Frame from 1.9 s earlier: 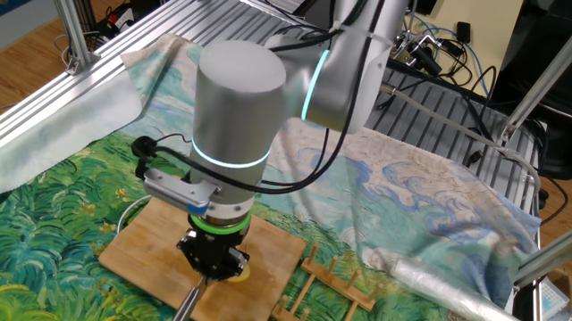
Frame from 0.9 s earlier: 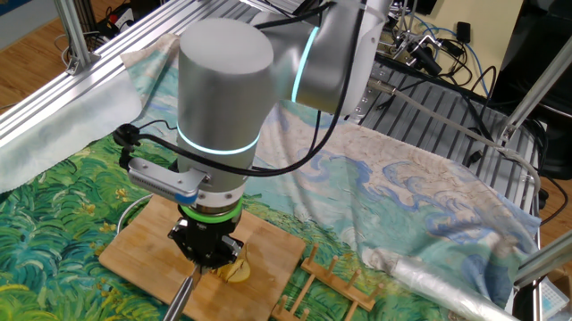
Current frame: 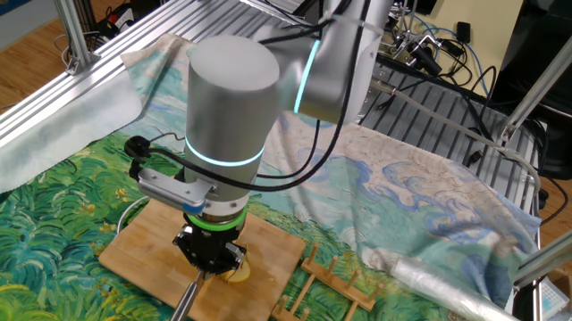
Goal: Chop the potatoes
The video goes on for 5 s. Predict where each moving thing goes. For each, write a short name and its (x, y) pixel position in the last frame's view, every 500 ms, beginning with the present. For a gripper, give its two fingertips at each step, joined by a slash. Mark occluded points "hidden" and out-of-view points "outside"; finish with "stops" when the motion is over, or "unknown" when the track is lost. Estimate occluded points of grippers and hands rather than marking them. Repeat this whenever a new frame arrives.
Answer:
gripper: (209, 276)/(208, 276) (208, 277)/(207, 277) (207, 274)/(206, 274) (207, 273)/(206, 273) (208, 280)/(207, 280) (208, 280)/(207, 280) (209, 278)/(209, 278) (209, 276)/(209, 275) (208, 268)/(207, 267) stops

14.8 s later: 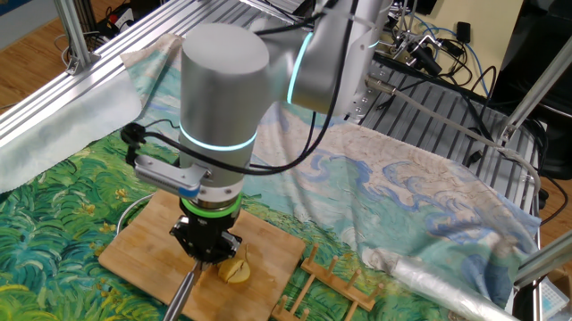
steel kitchen knife: (195, 272) (197, 273) (196, 267) (194, 263) (193, 263) (194, 265) (193, 267) (194, 265) (201, 263) (214, 267) (238, 277)
gripper: (206, 267)/(206, 267) (207, 267)/(206, 267) (207, 262)/(206, 262) (205, 256)/(204, 256) (204, 257)/(203, 257) (203, 262)/(203, 261) (204, 263)/(203, 262) (204, 258)/(203, 258) (211, 256)/(210, 255) (227, 261)/(226, 261) (248, 269)/(247, 269)

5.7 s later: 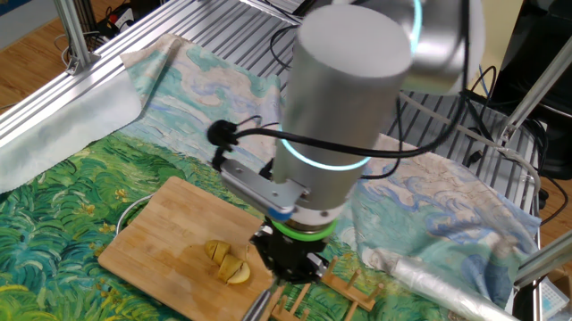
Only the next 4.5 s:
steel kitchen knife: (272, 291) (283, 296) (287, 302) (289, 308) (292, 312) (293, 312) (294, 312) (294, 311) (293, 312) (287, 311)
gripper: (282, 281)/(281, 280) (294, 287)/(293, 287) (297, 296)/(297, 295) (298, 304)/(297, 304) (300, 308)/(300, 307) (303, 305)/(302, 305) (303, 303)/(302, 303) (302, 306)/(301, 306) (301, 307)/(301, 307) (306, 311)/(297, 304)

